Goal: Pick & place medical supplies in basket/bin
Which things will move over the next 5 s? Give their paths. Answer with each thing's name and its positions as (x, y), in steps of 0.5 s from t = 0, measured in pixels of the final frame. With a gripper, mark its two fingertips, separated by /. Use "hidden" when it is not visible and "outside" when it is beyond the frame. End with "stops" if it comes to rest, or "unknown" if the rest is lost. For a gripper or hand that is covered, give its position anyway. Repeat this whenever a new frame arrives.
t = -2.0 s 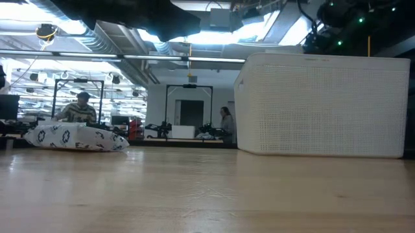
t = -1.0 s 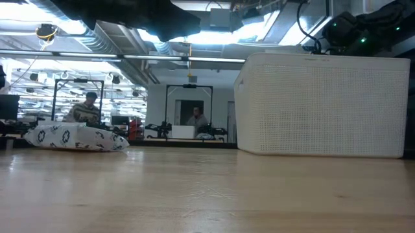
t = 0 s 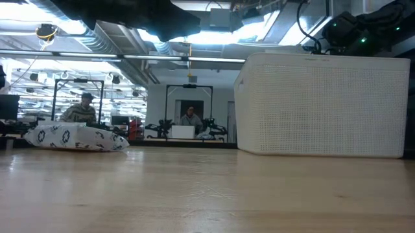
robot's left gripper: (201, 29)/(200, 22) (201, 29)/(200, 22) (201, 29)/(200, 22) (201, 29)/(200, 22) (200, 31)/(201, 25) (200, 31)/(201, 25) (201, 25)/(202, 19) (185, 49)/(190, 46) (134, 57)/(135, 55) (91, 74)/(100, 71) (73, 90)/(90, 89)
robot's right gripper: (307, 102)/(314, 103) (307, 102)/(314, 103) (307, 102)/(314, 102) (305, 101)/(315, 102) (294, 81)/(302, 85) (280, 43)/(283, 48) (270, 23)/(270, 24) (249, 23)/(249, 23) (240, 42)/(240, 42) stops

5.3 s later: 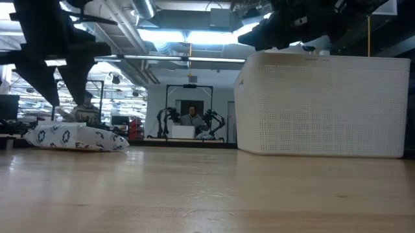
white printed supply packet: (77, 137) (77, 137) (77, 137) (77, 138) (79, 138) (95, 134) (110, 129) (131, 106) (143, 72) (148, 53) (161, 37)
robot's left gripper: (58, 105)/(80, 105) (61, 122)/(84, 122) (66, 132)/(89, 134) (65, 135)/(86, 138) (71, 135)/(80, 137) (79, 135)/(79, 135) (100, 124)/(100, 124) (126, 80)/(126, 80) (122, 39)/(122, 39) (126, 12)/(126, 12) outside
robot's right gripper: (240, 44)/(240, 44) (240, 45)/(240, 45) (240, 45)/(240, 45) (240, 45)/(240, 45) (240, 45)/(240, 45) (240, 45)/(240, 45) (240, 45)/(240, 45) (238, 49)/(238, 49) (238, 50)/(238, 50) (240, 50)/(237, 49) (242, 44)/(230, 41)

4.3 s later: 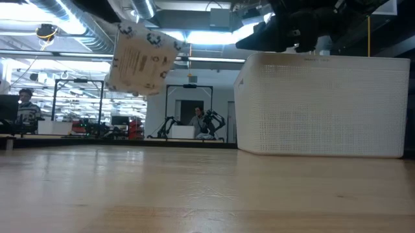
white printed supply packet: (143, 59) (156, 43) (167, 29) (174, 19) (175, 14) (172, 16) (170, 19) (169, 22) (170, 23) (176, 21) (187, 15)
robot's left gripper: (119, 25)/(119, 25) (132, 0)/(132, 0) outside outside outside outside outside outside outside outside (135, 14)/(130, 12)
robot's right gripper: (239, 50)/(237, 51) (241, 45)/(232, 43) (241, 36)/(228, 28) (216, 35)/(210, 22) (186, 33)/(186, 20) (182, 19)/(178, 9) (181, 15)/(179, 9) (181, 16)/(179, 11) (180, 21)/(179, 16) (180, 24)/(179, 18) (200, 6)/(198, 3)

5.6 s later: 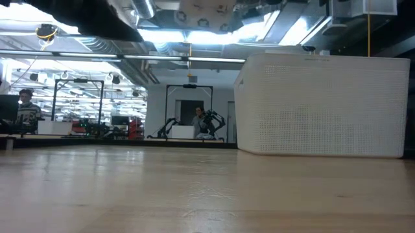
white printed supply packet: (207, 1) (244, 10) (269, 19) (278, 22) (290, 32) (303, 45) hidden hidden hidden hidden hidden
robot's left gripper: (143, 40)/(142, 40) (152, 42)/(152, 42) (154, 44)/(154, 44) (153, 43)/(153, 43) stops
robot's right gripper: outside (242, 8)/(245, 3) (267, 27)/(271, 19) (274, 20)/(278, 14) (291, 32)/(293, 27) (302, 51)/(302, 47) (302, 78)/(301, 74) (303, 91)/(303, 87) (302, 97)/(302, 94) (304, 100)/(303, 94) (299, 85)/(297, 80)

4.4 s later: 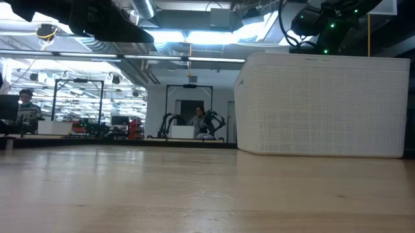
robot's left gripper: (154, 40)/(154, 40) (154, 40)/(154, 40) (154, 44)/(154, 44) (154, 44)/(154, 44) (136, 49)/(136, 49) (124, 50)/(124, 50) (119, 45)/(119, 45) (117, 44)/(117, 44) stops
robot's right gripper: (303, 100)/(302, 94) (302, 91)/(300, 85) (292, 55)/(293, 51) (280, 30)/(280, 30) (261, 25)/(261, 25) (254, 23)/(254, 23) (291, 33)/(291, 33) (319, 41)/(319, 41) (332, 46)/(332, 46) (338, 46)/(338, 46) (341, 41)/(341, 41)

